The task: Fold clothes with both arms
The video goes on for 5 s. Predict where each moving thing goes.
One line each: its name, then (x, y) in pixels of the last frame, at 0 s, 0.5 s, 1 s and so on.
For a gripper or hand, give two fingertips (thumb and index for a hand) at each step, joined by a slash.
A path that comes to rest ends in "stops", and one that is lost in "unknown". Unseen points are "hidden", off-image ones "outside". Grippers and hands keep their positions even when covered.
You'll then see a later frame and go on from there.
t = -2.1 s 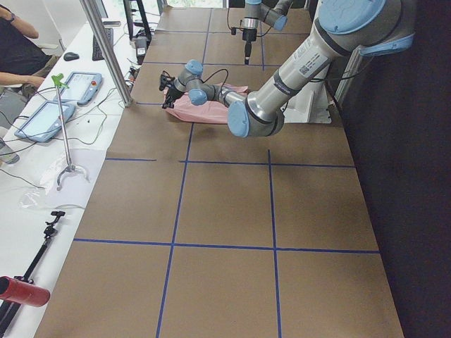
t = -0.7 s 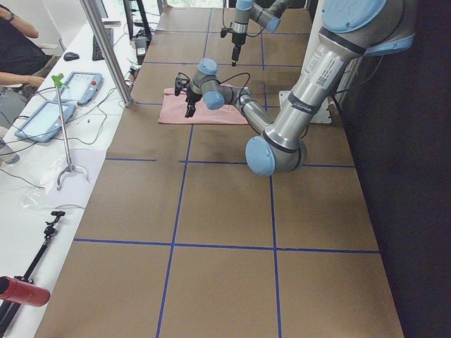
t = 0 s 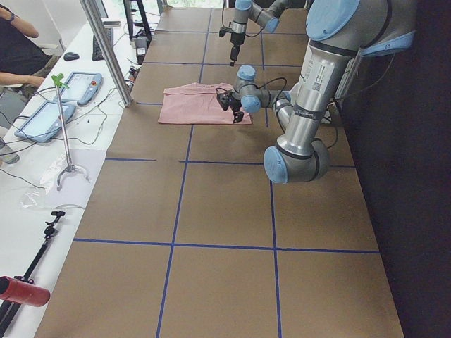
human hand on the right: (3, 10)/(0, 8) (3, 10)/(0, 8) (3, 10)/(0, 8) (3, 10)/(0, 8) (3, 10)/(0, 8) (3, 10)/(0, 8) (3, 10)/(0, 8) (3, 10)/(0, 8) (3, 10)/(0, 8) (3, 10)/(0, 8) (27, 26)/(27, 26)
robot's left gripper: (234, 123)/(226, 110) (245, 125)/(236, 114) (251, 126)/(242, 115) (253, 125)/(246, 118) (251, 123)/(248, 120) (250, 118)/(250, 117) stops
robot's right gripper: (232, 67)/(235, 62) (232, 67)/(235, 63) (231, 67)/(234, 62) (231, 67)/(234, 62) (230, 66)/(233, 62) (230, 67)/(233, 62) (228, 72)/(233, 67) (230, 80)/(236, 74) (236, 87)/(243, 81) (236, 92)/(244, 85) (236, 93)/(244, 86)

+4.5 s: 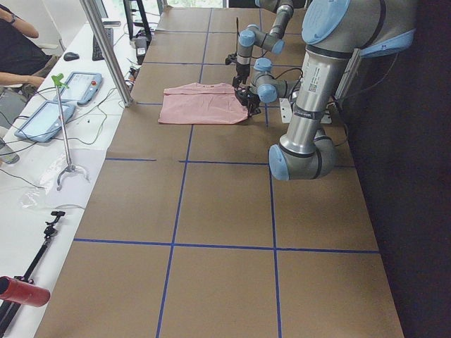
human hand on the left: (44, 80)/(42, 84) (41, 85)/(38, 91) (37, 91)/(35, 97) (35, 94)/(32, 99) stops
human hand on the right: (3, 10)/(0, 8) (29, 28)/(29, 27) (55, 46)/(58, 46) (61, 49)/(65, 49) stops
robot's left gripper: (249, 117)/(249, 117) (249, 117)/(249, 117) (249, 117)/(249, 117) (249, 117)/(249, 117) (249, 117)/(249, 117) (249, 117)/(249, 117) (249, 117)/(249, 117) (249, 118)/(248, 117) (249, 117)/(249, 117) (253, 112)/(253, 112) (264, 105)/(264, 105)
robot's right gripper: (236, 92)/(244, 85) (236, 93)/(244, 86) (236, 94)/(243, 87) (236, 94)/(243, 87) (236, 94)/(243, 87) (237, 94)/(242, 90) (238, 94)/(242, 90) (239, 93)/(240, 93) (238, 92)/(238, 92) (242, 86)/(243, 86) (254, 84)/(254, 84)

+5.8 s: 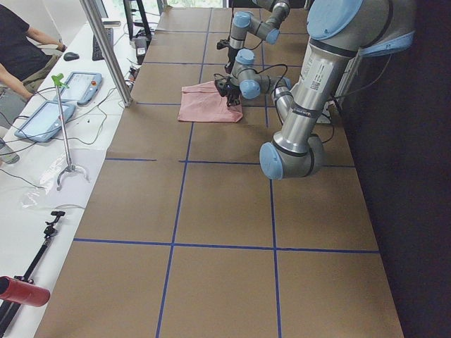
pink shirt: (210, 102) (206, 103) (202, 102) (198, 101) stops
human hand on the left: (32, 96)/(30, 101) (32, 96)/(30, 101) (32, 96)/(30, 101) (32, 96)/(30, 101) (32, 96)/(30, 101) (32, 96)/(30, 101) (32, 96)/(30, 101) (33, 96)/(29, 101) (33, 96)/(29, 102) (31, 95)/(28, 101) (22, 90)/(21, 97)
human hand on the right: (62, 49)/(66, 49) (63, 49)/(67, 48) (64, 48)/(68, 47) (64, 48)/(68, 47) (64, 48)/(68, 47) (64, 48)/(68, 47) (64, 48)/(68, 47) (64, 48)/(68, 48) (63, 49)/(67, 49) (60, 50)/(64, 49) (47, 51)/(53, 49)
robot's left gripper: (229, 106)/(229, 106) (212, 106)/(212, 105) (202, 103)/(202, 103) (182, 108)/(181, 107) (172, 112)/(168, 104) (168, 114)/(162, 100) (159, 123)/(158, 107) (152, 155)/(159, 139) (163, 206)/(177, 187) (172, 235)/(186, 213) (179, 240)/(192, 218)
robot's right gripper: (230, 81)/(231, 80) (213, 82)/(214, 82) (198, 83)/(199, 83) (185, 85)/(187, 84) (171, 80)/(181, 77) (161, 58)/(171, 55) (166, 26)/(172, 19) (189, 2)/outside outside outside outside

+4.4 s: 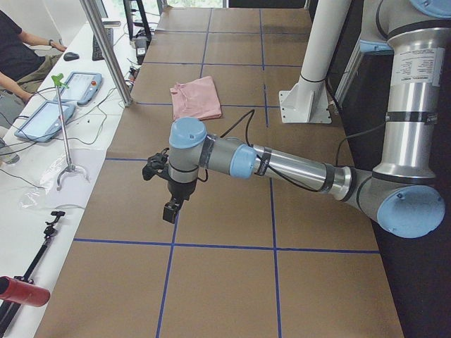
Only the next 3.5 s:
human hand on the left: (33, 96)/(29, 102) (24, 91)/(23, 98) (14, 87)/(17, 94) (11, 87)/(11, 93) (7, 87)/(6, 92) (10, 89)/(8, 94) (17, 92)/(16, 98) (25, 95)/(23, 103)
human hand on the right: (62, 50)/(66, 49) (50, 51)/(55, 49) (38, 52)/(45, 49) (38, 52)/(44, 49) (37, 52)/(44, 49) (42, 53)/(48, 50) (49, 55)/(55, 51) (56, 56)/(62, 53)
robot's left gripper: (172, 231)/(186, 210) (177, 242)/(190, 219) (190, 238)/(201, 215) (194, 242)/(204, 219) stops

